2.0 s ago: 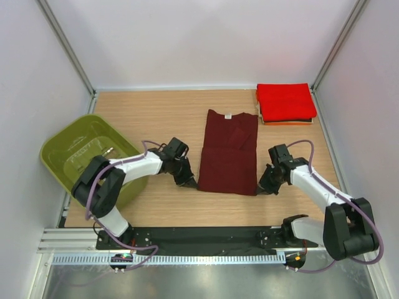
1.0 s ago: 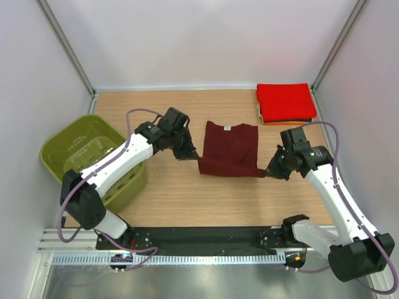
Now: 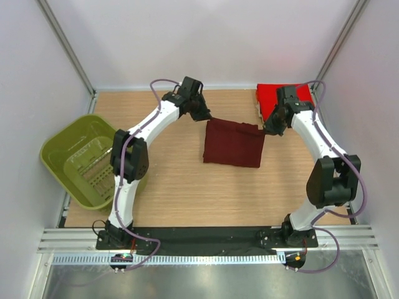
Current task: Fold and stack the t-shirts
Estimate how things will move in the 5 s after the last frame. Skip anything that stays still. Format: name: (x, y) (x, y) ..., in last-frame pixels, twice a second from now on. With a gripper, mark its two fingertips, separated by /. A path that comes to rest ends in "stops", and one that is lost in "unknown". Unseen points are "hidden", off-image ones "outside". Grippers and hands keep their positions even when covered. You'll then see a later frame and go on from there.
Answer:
maroon t-shirt: (233, 143) (229, 136) (228, 133) (230, 138) (232, 144) (234, 150) stops
robot's left gripper: (211, 117)/(211, 117) (206, 111)/(206, 111) (204, 105)/(207, 102) (200, 109)/(203, 106) (192, 104)/(196, 102) (207, 138)/(212, 137) (210, 145)/(215, 144) (212, 141)/(218, 140) (201, 126)/(208, 124) (182, 115)/(189, 112) (182, 129)/(190, 126)
robot's right gripper: (265, 132)/(265, 132) (256, 123)/(256, 123) (250, 114)/(258, 119) (248, 132)/(258, 137) (242, 164)/(244, 165) (249, 157)/(256, 161) (260, 153)/(265, 156) (259, 148)/(263, 151) (214, 134)/(214, 134) (206, 146)/(206, 146) (211, 157)/(211, 157)

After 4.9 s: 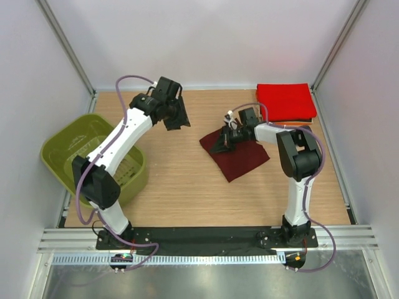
maroon t-shirt: (234, 149) (235, 150) (235, 150) (234, 149) (234, 149) (233, 149) (232, 150) (229, 151) (227, 151) (239, 143) (257, 128)
robot's left gripper: (182, 127)/(190, 125) (194, 136)/(201, 134) (208, 147)/(215, 146) (202, 145)/(210, 143) (202, 144)/(209, 142) (201, 144)/(209, 142) (198, 149)/(205, 147) (196, 151)/(204, 149) (191, 155)/(199, 153) (185, 140)/(194, 138) (181, 150)/(190, 148)
robot's right gripper: (210, 151)/(210, 151) (217, 154)/(221, 157) (259, 146)/(272, 155) (261, 156)/(274, 167) (257, 148)/(269, 159) (257, 149)/(268, 159) (254, 156)/(266, 168) (253, 149)/(264, 159) (257, 154)/(257, 155) (260, 127)/(260, 127) (273, 105)/(274, 105)

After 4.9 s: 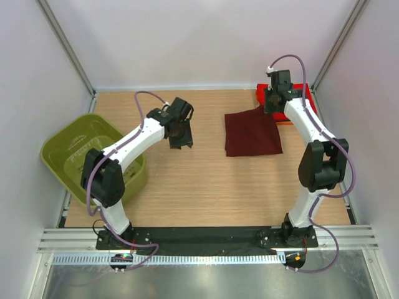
maroon t-shirt: (252, 133) (270, 116) (282, 102) (285, 99) stops
robot's left gripper: (182, 148)/(190, 146) (181, 151)/(189, 149) (182, 154)/(191, 152) (187, 160)/(195, 158) (192, 151)/(201, 149) (188, 148)/(198, 146) (180, 158)/(190, 156) (181, 154)/(191, 153) (181, 152)/(192, 150) (182, 147)/(193, 146) (188, 135)/(199, 133)
robot's right gripper: (269, 110)/(269, 110) (283, 87)/(283, 87) (300, 74)/(301, 74) (305, 81)/(305, 81) (294, 75)/(312, 78) (291, 76)/(294, 77) (300, 90)/(300, 90) (291, 79)/(292, 80) (267, 98)/(268, 99) (265, 106)/(266, 107) (278, 96)/(296, 109)

